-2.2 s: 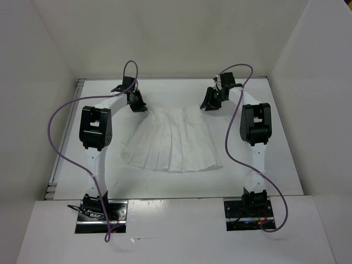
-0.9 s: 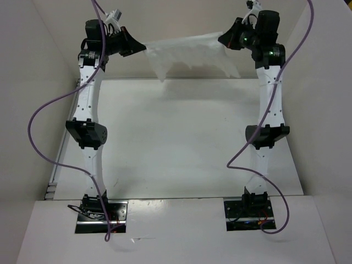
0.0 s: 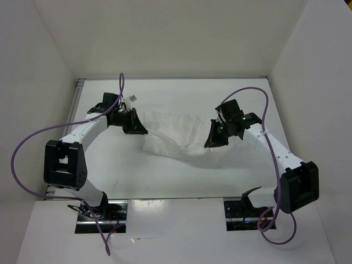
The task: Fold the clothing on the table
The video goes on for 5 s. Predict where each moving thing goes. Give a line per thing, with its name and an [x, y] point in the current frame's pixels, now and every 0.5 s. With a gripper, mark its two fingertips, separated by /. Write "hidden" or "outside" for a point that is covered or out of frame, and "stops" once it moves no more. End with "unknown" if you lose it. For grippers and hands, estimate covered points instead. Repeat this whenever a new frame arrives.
white pleated skirt: [185, 136] [191, 132] [193, 128] [189, 129] [186, 141] [187, 141] [186, 135] [186, 134] [183, 133] [173, 130] [170, 128]
robot's left gripper: [147, 132]/[147, 132] [155, 112]/[155, 112] [164, 109]/[164, 109] [155, 123]/[155, 123] [154, 117]/[154, 117] [156, 125]/[156, 125] [151, 120]/[156, 119] [157, 110]/[160, 110] [160, 134]/[161, 133] [142, 128]/[143, 128] [161, 107]/[163, 107]
robot's right gripper: [206, 146]/[206, 146] [215, 137]/[215, 137] [222, 127]/[222, 127] [218, 132]/[218, 132] [220, 135]/[220, 135] [217, 130]/[217, 130] [220, 118]/[226, 120] [215, 119]/[215, 119] [204, 137]/[204, 137] [193, 133]/[193, 133] [212, 111]/[212, 111]

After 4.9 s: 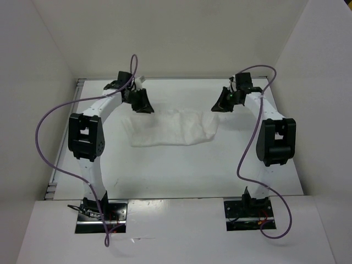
robot's left gripper: [152, 112]/[154, 112] [180, 115]/[182, 115] [183, 122]/[184, 122] [182, 121]/[182, 121] [181, 121]/[183, 121] [191, 118]/[194, 118] [194, 129]/[197, 129] [195, 134]/[198, 133] [195, 135]/[199, 134] [157, 103]/[164, 102] [169, 129]/[169, 129]
robot's right gripper: [211, 110]/[211, 110] [208, 122]/[208, 122] [199, 135]/[199, 135] [200, 144]/[200, 144] [207, 137]/[212, 139] [211, 135]/[220, 142] [206, 125]/[214, 133] [201, 123]/[207, 130] [195, 131]/[195, 131] [197, 131]/[197, 131] [198, 130]/[198, 130]

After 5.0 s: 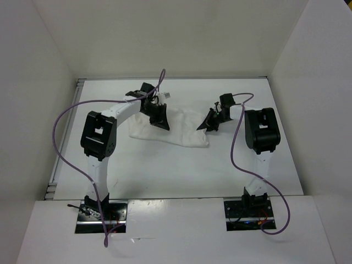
white pleated skirt: [168, 127] [169, 127] [173, 128] [181, 128] [177, 127] [174, 123] [175, 121] [176, 119] [173, 119] [171, 120] [169, 120]
robot's left gripper: [169, 129]/[169, 129] [169, 136]/[169, 136] [173, 143]/[173, 143] [186, 143]/[186, 143] [186, 142]/[186, 142] [144, 122]/[145, 122] [142, 131]/[142, 131] [159, 135]/[159, 135] [158, 136]/[158, 136] [135, 115]/[135, 115] [165, 108]/[165, 108]
robot's right gripper: [198, 130]/[198, 130] [198, 130]/[198, 130] [201, 130]/[201, 130] [205, 120]/[205, 120] [195, 114]/[195, 114] [195, 112]/[195, 112] [195, 111]/[195, 111] [180, 109]/[180, 109] [163, 112]/[166, 115] [159, 109]/[163, 112] [175, 95]/[176, 97]

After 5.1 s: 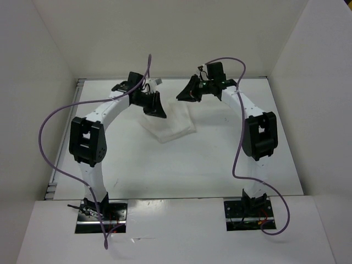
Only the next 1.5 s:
robot's left gripper: [166, 117]/[166, 117] [161, 142]/[161, 142] [161, 141]/[161, 141] [143, 122]/[148, 122]
robot's right gripper: [177, 98]/[178, 99] [182, 111]/[183, 112] [191, 106]/[192, 108] [213, 110]/[221, 116]

